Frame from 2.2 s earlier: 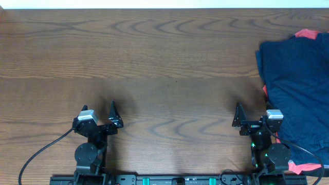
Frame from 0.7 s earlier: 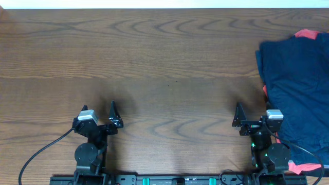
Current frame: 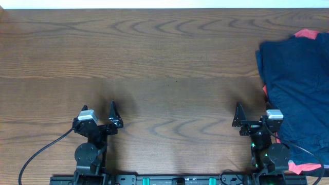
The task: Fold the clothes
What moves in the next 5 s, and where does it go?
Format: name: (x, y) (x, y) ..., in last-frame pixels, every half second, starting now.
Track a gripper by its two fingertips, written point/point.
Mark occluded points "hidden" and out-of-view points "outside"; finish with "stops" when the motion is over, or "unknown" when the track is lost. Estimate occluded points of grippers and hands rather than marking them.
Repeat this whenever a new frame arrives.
navy blue shorts: (300, 98) (300, 98) (300, 98) (300, 98) (300, 98) (300, 98) (299, 97) (290, 96) (269, 96) (248, 95) (244, 95)
robot's left gripper: (87, 106)/(113, 102) (87, 106)/(113, 102) (94, 107)/(118, 104) (95, 106)/(120, 102) (94, 108)/(120, 103) (94, 109)/(120, 104) (94, 108)/(120, 103) (94, 106)/(120, 101) (94, 103)/(120, 98) (115, 108)/(137, 102) (153, 116)/(173, 113)
robot's right gripper: (239, 103)/(266, 103) (239, 102)/(266, 103) (236, 104)/(262, 104) (238, 103)/(264, 106) (241, 90)/(268, 92) (259, 86)/(281, 89) (271, 87)/(271, 87) (237, 66)/(237, 66) (180, 74)/(180, 74) (196, 86)/(217, 85) (247, 94)/(274, 103)

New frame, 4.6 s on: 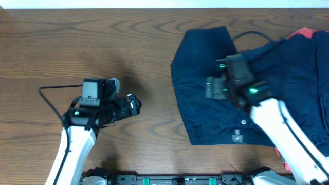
navy blue shorts: (244, 95) (244, 95) (245, 95) (213, 96) (175, 93) (139, 86) (137, 84) (130, 76) (124, 71) (122, 70) (123, 77)
robot's left gripper: (120, 110)/(142, 104) (161, 120)/(181, 116) (192, 133)/(206, 130) (171, 134)/(171, 134) (81, 81)/(85, 76) (106, 125)/(124, 108) (127, 146)/(142, 131) (119, 128)/(119, 127) (98, 135)/(110, 116) (105, 133)/(110, 119) (110, 138)/(110, 138)
robot's right gripper: (210, 84)/(235, 85) (249, 96)/(277, 105) (251, 97)/(279, 107) (252, 98)/(280, 108) (252, 98)/(280, 108) (239, 99)/(265, 108) (227, 97)/(250, 107) (211, 94)/(230, 102) (202, 95)/(222, 104) (200, 94)/(220, 105) (193, 93)/(212, 103)

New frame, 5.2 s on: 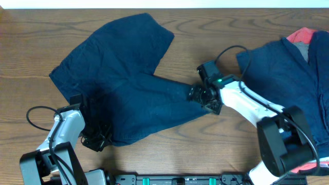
navy blue shorts: (124, 82) (125, 82) (125, 82) (125, 82) (142, 83) (158, 83) (175, 84) (181, 86) (169, 88) (164, 85) (164, 85)
robot's left gripper: (111, 143)/(111, 142) (111, 141)/(111, 140) (111, 141)/(111, 140) (111, 141)/(111, 140) (115, 138)/(115, 138) (135, 134)/(135, 134) (129, 128)/(130, 128) (122, 110)/(122, 109) (114, 99)/(114, 98) (107, 91)/(113, 81) (98, 108)/(105, 95)
robot's right gripper: (189, 101)/(208, 111) (197, 103)/(216, 116) (194, 106)/(212, 117) (198, 104)/(211, 114) (213, 111)/(213, 111) (247, 112)/(247, 112) (261, 95)/(261, 95) (247, 62)/(247, 62) (219, 49)/(219, 49) (194, 42)/(215, 42) (212, 62)/(220, 62)

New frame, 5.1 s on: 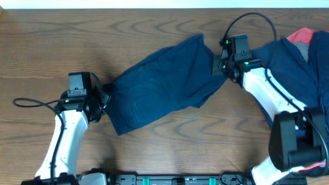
navy blue shorts: (164, 85) (165, 85) (164, 86) (155, 90) (148, 107) (155, 108) (163, 109) (167, 111) (168, 112) (168, 112) (168, 118)
robot's left gripper: (99, 111)/(107, 98) (105, 118)/(119, 102) (121, 108)/(121, 108) (112, 99)/(113, 99) (114, 84)/(114, 83) (128, 85)/(128, 85) (152, 92)/(153, 91) (177, 100)/(191, 96) (139, 77)/(155, 70) (139, 81)/(154, 76) (131, 112)/(148, 107)
robot's right gripper: (213, 67)/(219, 67) (218, 87)/(227, 88) (216, 67)/(226, 68) (172, 91)/(175, 90) (132, 126)/(134, 123) (187, 93)/(193, 92) (200, 112)/(205, 111) (196, 111)/(202, 110) (212, 90)/(221, 90) (179, 120)/(187, 118) (184, 138)/(195, 136)

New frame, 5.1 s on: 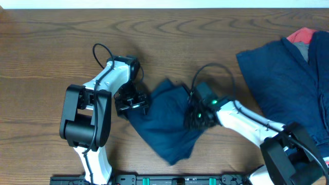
navy blue shorts: (168, 120) (180, 110) (183, 109) (183, 110) (122, 84) (74, 76) (71, 78) stops
robot's left gripper: (128, 120)/(146, 115) (131, 113)/(152, 107) (144, 89)/(165, 86) (166, 99)/(167, 98) (83, 65)/(83, 64) (44, 89)/(51, 71) (70, 86)/(83, 67) (118, 106)/(142, 101) (115, 127)/(141, 123) (93, 111)/(121, 107) (77, 118)/(107, 113)
robot's right gripper: (186, 120)/(198, 120) (192, 89)/(207, 89) (194, 96)/(211, 96) (196, 100)/(213, 100) (204, 109)/(222, 108) (206, 110)/(224, 109) (192, 98)/(214, 98) (214, 106)/(236, 114) (224, 120)/(248, 128) (247, 109)/(277, 112) (252, 122)/(282, 128)

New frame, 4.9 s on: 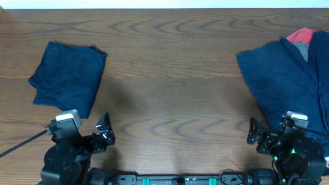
robot's left gripper: (77, 118)/(107, 113) (77, 118)/(107, 113) (77, 118)/(107, 113) (77, 119)/(107, 113) (77, 119)/(107, 113) (77, 119)/(107, 113) (77, 119)/(107, 113) (73, 122)/(103, 114) (74, 138)/(98, 125) (75, 115)/(98, 104) (74, 112)/(97, 102)
robot's right gripper: (252, 119)/(282, 125) (250, 128)/(280, 134) (252, 123)/(285, 124) (249, 104)/(285, 98) (237, 103)/(267, 99) (236, 104)/(265, 101) stops

